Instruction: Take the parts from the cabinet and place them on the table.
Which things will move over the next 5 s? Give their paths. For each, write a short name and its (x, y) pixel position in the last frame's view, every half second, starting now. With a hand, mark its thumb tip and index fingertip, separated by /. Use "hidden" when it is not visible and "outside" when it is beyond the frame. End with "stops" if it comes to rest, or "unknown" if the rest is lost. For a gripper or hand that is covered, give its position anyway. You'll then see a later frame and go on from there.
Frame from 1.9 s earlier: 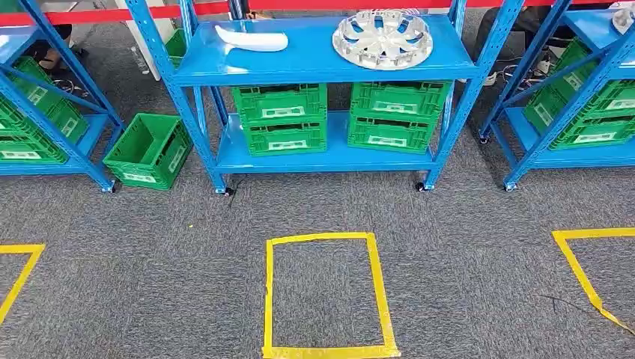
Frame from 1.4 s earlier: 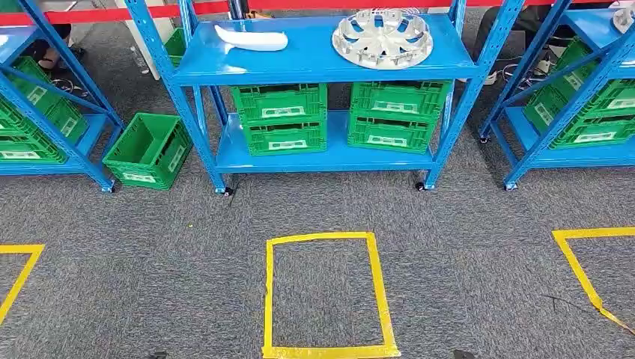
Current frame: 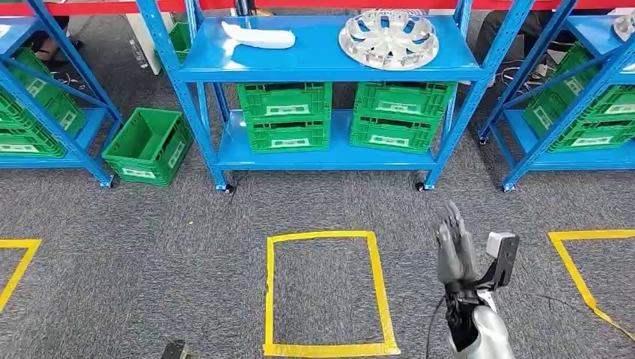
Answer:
silver hubcap: (389, 40) (384, 37) (378, 35) (376, 34) (377, 34) (371, 34) (368, 43) (365, 52) (369, 64) (367, 75) (358, 84)
right robot hand: (443, 226)/(451, 202) (452, 237)/(421, 193) (462, 247)/(390, 184) (468, 246)/(368, 180) (467, 230)/(360, 184) (463, 228)/(356, 186) (459, 229)/(353, 190) (456, 231)/(349, 193) (459, 234)/(352, 195) (467, 238)/(360, 196) (475, 242)/(367, 196)

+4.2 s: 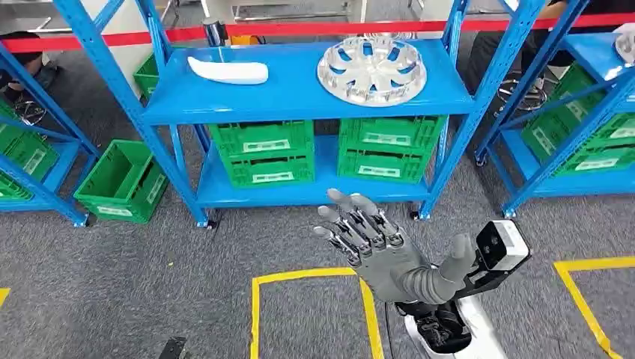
silver hubcap: (372, 70) (363, 79) (355, 87) (346, 95) (367, 99) (376, 104) (375, 124) (372, 152) (386, 181) (379, 191) (396, 205)
right robot hand: (462, 236)/(355, 195) (470, 240)/(363, 196) (478, 243)/(370, 197) (486, 247)/(378, 197) (487, 247)/(379, 196) (484, 248)/(377, 198) (480, 251)/(372, 204) (475, 255)/(368, 211) (478, 258)/(371, 214) (476, 293)/(373, 211) (365, 282)/(334, 179)

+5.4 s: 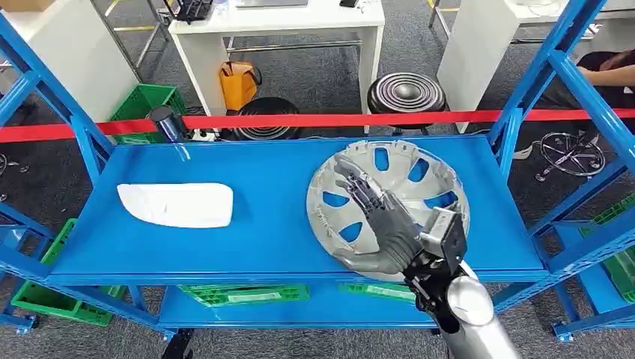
silver hubcap: (388, 210) (391, 215) (394, 219) (396, 221) (395, 223) (399, 224) (395, 224) (396, 223) (393, 220) (394, 210) (390, 198)
right robot hand: (334, 254)/(337, 156) (344, 253)/(347, 165) (352, 254)/(356, 174) (353, 258)/(360, 179) (353, 258)/(360, 182) (345, 250)/(353, 176) (344, 252)/(354, 181) stops

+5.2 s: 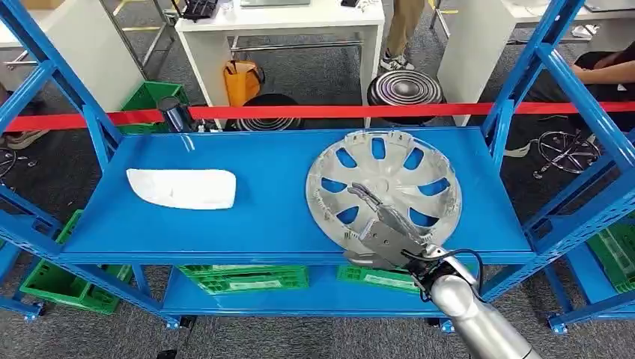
silver hubcap: (384, 193) (391, 194) (376, 191) (388, 194) (389, 195) (397, 199) (409, 202) (401, 199) (358, 193) (310, 237) (303, 277)
right robot hand: (344, 255)/(351, 184) (346, 255)/(352, 184) (369, 252)/(371, 201) (395, 256)/(380, 216) (405, 262)/(390, 221) (413, 269)/(403, 233) (412, 274)/(406, 242) (407, 266)/(402, 233) (403, 224)/(403, 183) (429, 213)/(426, 170) (443, 241)/(439, 186)

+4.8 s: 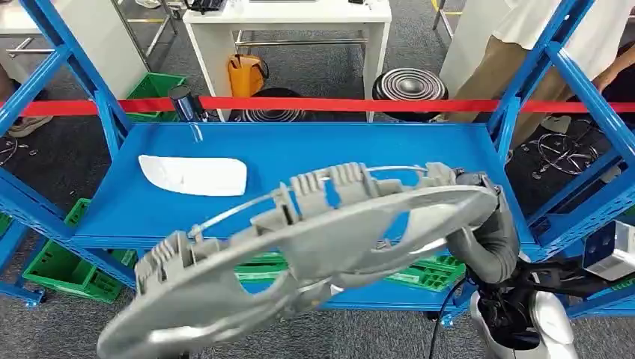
silver hubcap: (300, 263) (308, 298) (278, 296) (267, 293) (256, 291) (254, 274) (253, 257) (254, 252) (258, 256) (261, 253) (265, 244)
right robot hand: (446, 227)/(443, 178) (437, 262)/(433, 198) (433, 263)/(417, 206) (431, 284)/(422, 227) (429, 305)/(427, 248) (425, 291)/(423, 234) (422, 276)/(420, 221) (422, 273)/(421, 218) (425, 278)/(426, 222) (424, 278)/(426, 222) (421, 270)/(421, 217)

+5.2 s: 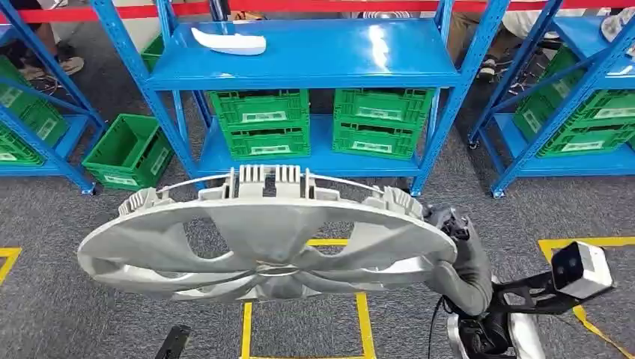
silver hubcap: (267, 241) (262, 239) (253, 248) (252, 244) (259, 242) (258, 242) (257, 248) (256, 254) (256, 260) (257, 267) (258, 273)
right robot hand: (421, 268)/(420, 215) (417, 266)/(412, 212) (412, 268)/(402, 214) (414, 266)/(409, 213) (417, 270)/(417, 216) (417, 270)/(417, 216) (421, 275)/(424, 219) (426, 280)/(432, 222) (430, 285)/(437, 224) (432, 288)/(439, 225) (434, 291)/(440, 226)

